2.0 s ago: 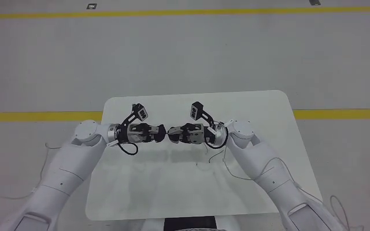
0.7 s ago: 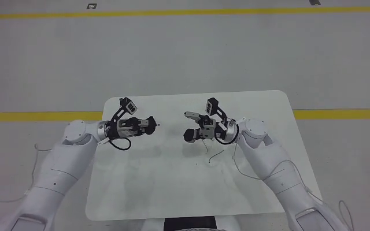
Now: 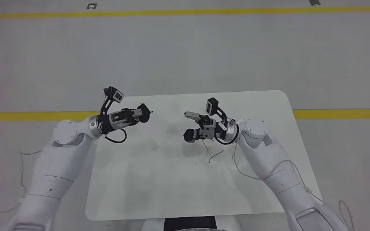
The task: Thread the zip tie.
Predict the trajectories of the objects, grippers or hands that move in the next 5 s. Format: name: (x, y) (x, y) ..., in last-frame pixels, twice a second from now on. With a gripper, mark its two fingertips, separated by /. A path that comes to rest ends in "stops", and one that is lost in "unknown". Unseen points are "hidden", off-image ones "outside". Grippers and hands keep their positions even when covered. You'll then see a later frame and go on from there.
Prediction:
robot's right gripper: (186, 112)/(185, 136) (177, 123)/(193, 134) (180, 141)/(206, 137) (180, 144)/(206, 133) (185, 144)/(211, 130) (186, 146)/(211, 128) (189, 147)/(211, 125) (196, 141)/(206, 131) (201, 140)/(206, 135) (203, 138)/(204, 136) (202, 139)/(207, 134)

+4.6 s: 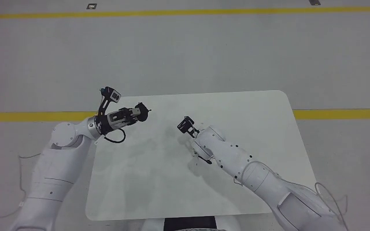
robot's right gripper: (202, 138)/(205, 135) (202, 140)/(207, 134) (204, 137)/(205, 137) (205, 138)/(206, 137) (203, 142)/(209, 137) (203, 144)/(207, 140) (205, 141)/(205, 140) (204, 138)/(204, 138) (202, 134)/(202, 134) (195, 120)/(196, 120) (195, 120)/(195, 120)

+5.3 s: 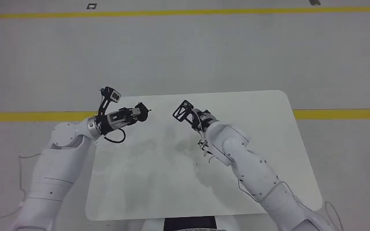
black zip tie: hidden (190, 93) (190, 90) (190, 76) (187, 76) (185, 76) (182, 78) (177, 82) (178, 84) (179, 86) (181, 87)
robot's right gripper: (194, 114)/(194, 114) (191, 94)/(191, 94) (192, 90)/(192, 90) (194, 76)/(194, 76) (191, 75)/(191, 75) (188, 74)/(188, 74) (187, 77)/(187, 77) (179, 82)/(179, 82) (177, 82)/(177, 82) (178, 82)/(178, 81) (182, 87)/(182, 86)

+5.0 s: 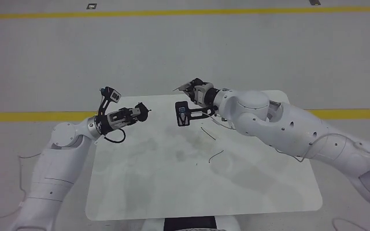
black zip tie: (146, 111) (146, 111) (150, 108) (155, 105) (159, 102) (161, 103) (165, 101) (168, 99) (170, 98) stops
robot's left gripper: (148, 109)/(148, 109) (148, 109)/(148, 109) (149, 109)/(149, 109) (155, 105)/(155, 105) (161, 100)/(161, 100) (164, 99)/(164, 99) (168, 99)/(167, 98) (171, 97)/(171, 96) stops
robot's right gripper: (182, 87)/(182, 86) (185, 93)/(185, 92) (183, 94)/(183, 94) (183, 90)/(183, 89) (186, 91)/(185, 91) stops

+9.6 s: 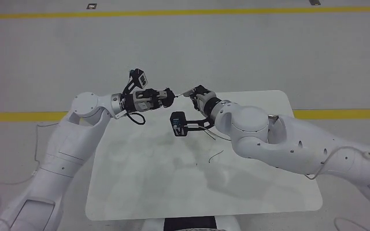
black zip tie: (172, 97) (173, 97) (174, 97) (174, 97) (174, 97) (173, 97) (173, 97) (169, 97) (164, 97) (161, 96) (160, 94)
black zip tie: (186, 92) (186, 92) (186, 92) (186, 92) (186, 92) (186, 93) (186, 93) (184, 89) (183, 86) (180, 83) (177, 81)
robot's left gripper: (175, 95)/(175, 95) (175, 94)/(175, 94) (177, 95)/(177, 94) (175, 95)/(175, 95) (175, 95)/(175, 94) (176, 95)/(176, 94) (176, 95)/(176, 94) (176, 94)/(175, 94) (167, 94)/(167, 94) (162, 95)/(162, 95) (162, 92)/(162, 92)
robot's right gripper: (189, 91)/(189, 91) (189, 91)/(189, 90) (190, 91)/(189, 90) (189, 90)/(189, 90) (189, 91)/(189, 91) (190, 91)/(190, 91) (190, 91)/(190, 91) (190, 90)/(190, 90) (187, 86)/(187, 86) (180, 78)/(180, 78) (179, 79)/(179, 78)

